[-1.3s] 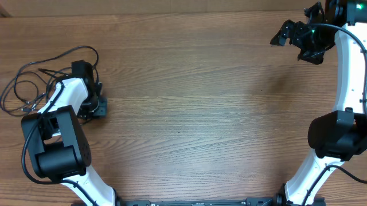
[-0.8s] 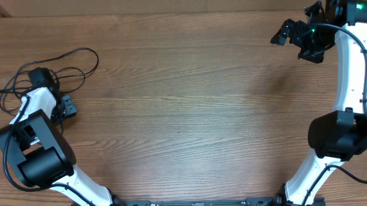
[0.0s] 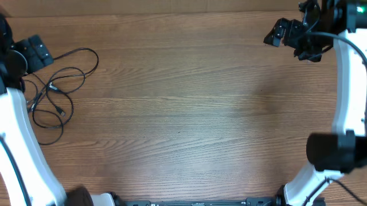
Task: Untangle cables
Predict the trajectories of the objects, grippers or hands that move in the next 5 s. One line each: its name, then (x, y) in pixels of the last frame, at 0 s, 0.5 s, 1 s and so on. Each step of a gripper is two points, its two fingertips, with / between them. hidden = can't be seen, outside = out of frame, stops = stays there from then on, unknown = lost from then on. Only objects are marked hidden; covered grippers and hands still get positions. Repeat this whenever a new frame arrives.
robot's left gripper: (5, 67)/(42, 50) (14, 66)/(55, 50) (15, 65)/(55, 50) (15, 65)/(56, 50) (16, 65)/(56, 51) (16, 65)/(56, 51) (16, 65)/(56, 51) (16, 65)/(56, 51) (16, 65)/(56, 51) (16, 65)/(56, 51) (56, 52)/(99, 52)
robot's right gripper: (265, 41)/(292, 52) (273, 53)/(310, 57) (269, 57)/(303, 61) (278, 37)/(316, 40) (272, 68)/(310, 61) (261, 108)/(294, 99) (255, 117)/(286, 109) (254, 119)/(284, 112) stops

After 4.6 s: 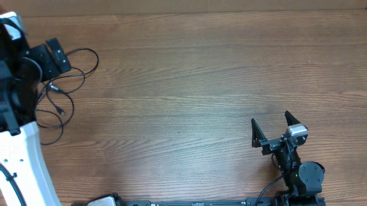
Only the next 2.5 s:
robot's left gripper: (19, 64)/(60, 50) (70, 59)/(111, 63) (99, 101)/(133, 107) (107, 113)/(139, 121) (110, 117)/(140, 125) (110, 117)/(140, 125)

